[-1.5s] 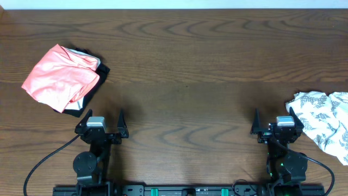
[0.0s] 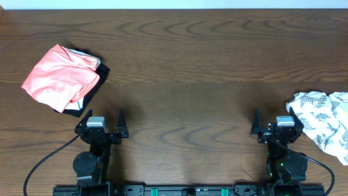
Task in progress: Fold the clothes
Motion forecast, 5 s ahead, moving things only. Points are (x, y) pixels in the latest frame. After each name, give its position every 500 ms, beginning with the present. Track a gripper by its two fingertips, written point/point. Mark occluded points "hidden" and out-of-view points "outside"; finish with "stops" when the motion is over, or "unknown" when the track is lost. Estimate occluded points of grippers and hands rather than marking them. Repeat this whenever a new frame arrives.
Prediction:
white fern-print dress: (327, 121) (327, 121) (327, 121) (327, 121) (327, 121) (327, 121) (307, 112) (282, 101) (257, 89) (251, 89) (250, 89)
robot's left gripper: (92, 110)/(121, 110) (92, 110)/(121, 110) (96, 114)/(123, 114) (90, 103)/(119, 101) (97, 106)/(124, 102) stops
robot's right gripper: (256, 109)/(287, 108) (256, 109)/(287, 108) (259, 107)/(291, 108) (263, 95)/(297, 95) (265, 83)/(295, 87) (293, 95)/(317, 108) (285, 94)/(285, 94) (209, 92)/(209, 92) (211, 79)/(217, 75) (272, 65)/(291, 71) (322, 81)/(335, 98)

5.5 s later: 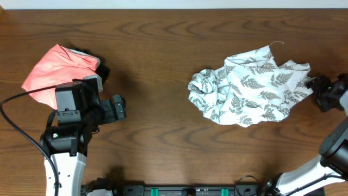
white fern-print dress: (249, 89) (249, 89) (275, 64) (278, 58) (249, 65) (231, 70) (233, 71) (229, 71) (225, 73) (221, 76) (218, 78)
robot's left gripper: (97, 104)/(124, 100) (97, 104)/(124, 100) (97, 104)/(124, 100) (97, 103)/(124, 100) (97, 103)/(124, 100) (111, 91)/(136, 91) (136, 65)/(159, 71) (145, 65)/(163, 65) (151, 65)/(163, 66) (152, 65)/(161, 66) (157, 65)/(157, 65)
robot's right gripper: (307, 83)/(316, 99) (305, 83)/(305, 83) outside (290, 0)/(290, 0) (197, 52)/(197, 52) (178, 65)/(178, 65) (179, 70)/(179, 70) (171, 72)/(171, 72) (167, 72)/(167, 72) stops

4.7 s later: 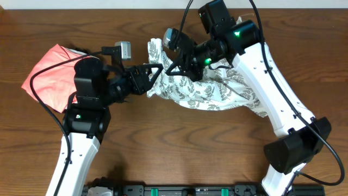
white fern-print dress: (219, 77) (218, 79) (217, 80) (208, 81) (198, 81) (198, 81) (198, 81) (198, 81) (194, 78) (202, 78) (219, 85)
robot's left gripper: (153, 65)/(161, 65) (157, 65)/(157, 65) (150, 64)/(150, 64) (114, 62)/(114, 61) (113, 62)/(113, 62) (113, 62)/(113, 62) (113, 62)/(113, 62) (113, 63)/(113, 63) (112, 59)/(112, 59) (102, 57)/(102, 57) (96, 66)/(96, 66)
robot's right gripper: (167, 72)/(167, 72) (167, 73)/(167, 73) (199, 54)/(205, 50) (259, 60)/(269, 62) (234, 97)/(242, 97) (232, 107)/(241, 105) (237, 117)/(248, 112) (236, 110)/(249, 103) (243, 107)/(243, 107) (302, 50)/(302, 50) (335, 52)/(335, 52)

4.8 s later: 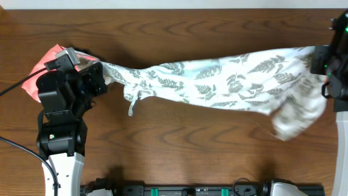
white fern-print dress: (223, 84) (214, 86) (204, 89) (198, 90) (198, 90) (198, 90) (198, 90) (198, 89) (195, 83) (204, 82) (213, 87)
robot's right gripper: (334, 51)/(334, 51) (325, 54)/(325, 54) (286, 55)/(302, 56) (248, 86)/(260, 82) (223, 119)/(232, 110) (226, 131)/(236, 120) (225, 131)/(234, 120) (229, 126)/(229, 126) (251, 69)/(251, 69) (297, 58)/(297, 58) (336, 56)/(336, 56)

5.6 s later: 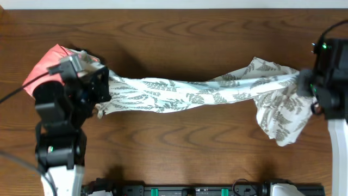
white fern-print dress: (215, 94) (204, 79) (247, 31) (229, 44) (213, 55) (210, 58) (210, 62) (212, 65) (214, 68) stops
robot's left gripper: (107, 67)/(107, 66) (131, 26)/(131, 26) outside (117, 29)/(118, 29) (117, 42)/(118, 42) (117, 38)/(118, 38) (110, 48)/(110, 47) stops
robot's right gripper: (313, 76)/(313, 76) (281, 39)/(281, 39) outside (317, 44)/(317, 44) (308, 70)/(308, 70) (319, 53)/(319, 53) (302, 71)/(302, 71) (292, 65)/(305, 64) (281, 86)/(292, 87) (275, 101)/(285, 103) (272, 106)/(282, 109)

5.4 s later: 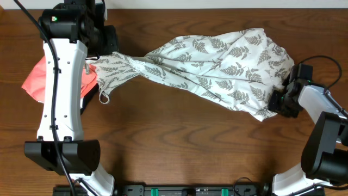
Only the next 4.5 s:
white fern-print dress: (215, 70) (219, 73) (220, 75) (220, 76) (220, 76) (220, 76) (220, 76) (220, 77) (220, 75) (225, 83)
robot's right gripper: (270, 108)/(274, 110) (306, 101)/(306, 101) (315, 102)/(325, 108) (300, 115)/(308, 120) (295, 115)/(306, 122) (293, 117)/(303, 125) (291, 116)/(302, 124) (295, 118)/(295, 118) (340, 94)/(340, 94) outside

